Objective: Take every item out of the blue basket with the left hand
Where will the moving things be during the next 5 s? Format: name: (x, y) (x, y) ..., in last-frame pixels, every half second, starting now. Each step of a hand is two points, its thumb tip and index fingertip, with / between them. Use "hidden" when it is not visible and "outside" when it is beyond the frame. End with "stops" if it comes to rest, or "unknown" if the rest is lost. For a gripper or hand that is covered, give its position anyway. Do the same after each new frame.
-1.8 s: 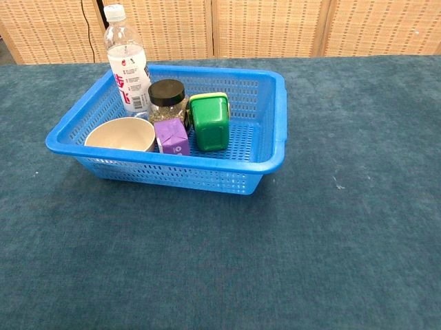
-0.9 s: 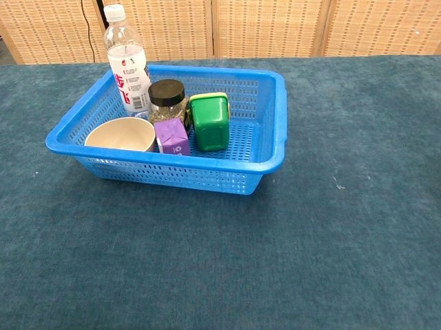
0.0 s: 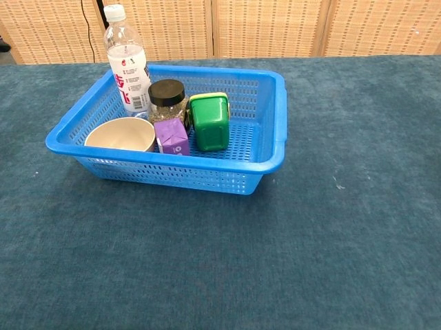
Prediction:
clear water bottle with white label: (128, 67) (128, 67) (128, 60) (127, 47) (83, 7) (45, 21) (75, 48) (94, 49) (97, 48) stops
five-fingered robot hand: (9, 48)/(1, 3) (87, 54)/(85, 1) (114, 45)/(115, 10) (134, 28)/(136, 8) outside outside (81, 21)/(65, 6) outside outside (117, 102)/(156, 41) (144, 119)/(181, 67)

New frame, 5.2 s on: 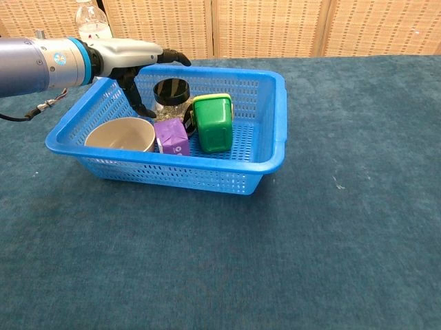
spice jar with black lid: (174, 108) (174, 108) (174, 108) (174, 108) (174, 108) (173, 100) (160, 70) (89, 26) (47, 74) (73, 101) (71, 102)
five-fingered robot hand: (155, 115)/(189, 65) (170, 121)/(203, 72) (169, 118)/(199, 71) (166, 115)/(196, 65) (174, 119)/(199, 82) (174, 109)/(191, 84) (160, 73)/(172, 48) (85, 21)/(93, 0) (44, 70)/(55, 43) (73, 93)/(89, 47) (112, 103)/(145, 35)

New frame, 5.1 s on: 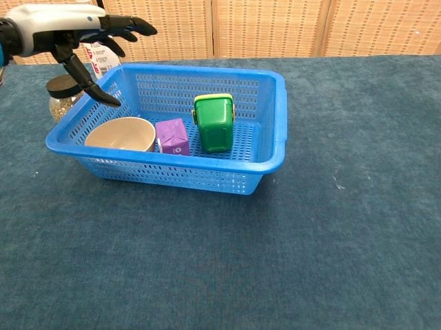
green container with yellow lid: (214, 122) (214, 122) (214, 125) (178, 82) (69, 47) (13, 107) (36, 138) stops
purple drink carton: (173, 141) (173, 141) (173, 141) (173, 141) (173, 141) (173, 141) (173, 141) (173, 141) (173, 141) (173, 138) (170, 120)
five-fingered robot hand: (120, 105)/(156, 32) (182, 134)/(211, 70) (210, 136)/(229, 93) (177, 94)/(193, 51) (81, 48)/(96, 0) outside (37, 122)/(61, 47) (111, 113)/(141, 36) (163, 147)/(190, 93) (169, 151)/(188, 115) (170, 132)/(182, 98)

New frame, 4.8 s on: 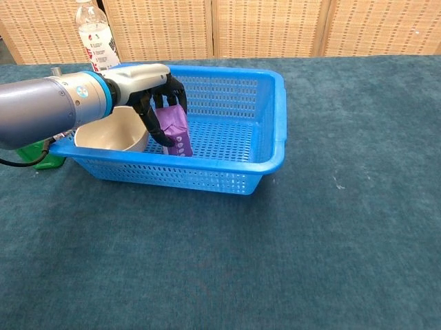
purple drink carton: (174, 133) (165, 100) (117, 72) (23, 86) hidden (6, 196) stops
beige bowl: (112, 134) (121, 134) (126, 133) (126, 133) (126, 133) (126, 133) (126, 133) (126, 133) (141, 132) (145, 106) (132, 70)
five-fingered robot hand: (174, 144)/(185, 112) (164, 113)/(176, 78) (115, 87)/(129, 46) (7, 107)/(29, 58) outside outside (79, 117)/(129, 58) (147, 133)/(185, 91) (162, 130)/(182, 111) (169, 96)/(182, 89) (170, 48)/(181, 58)

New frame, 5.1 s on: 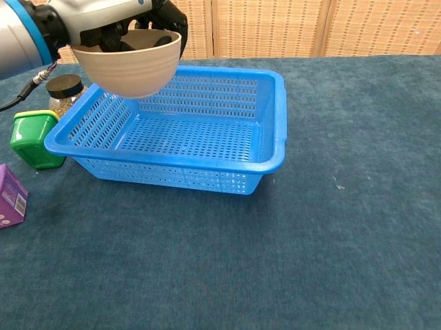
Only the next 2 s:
beige bowl: (127, 63) (124, 164) (122, 256) (139, 250) (139, 250)
five-fingered robot hand: (170, 39)/(181, 55) (189, 140)/(197, 166) (185, 240)/(189, 259) (167, 261)/(220, 238) (155, 256)/(243, 191)

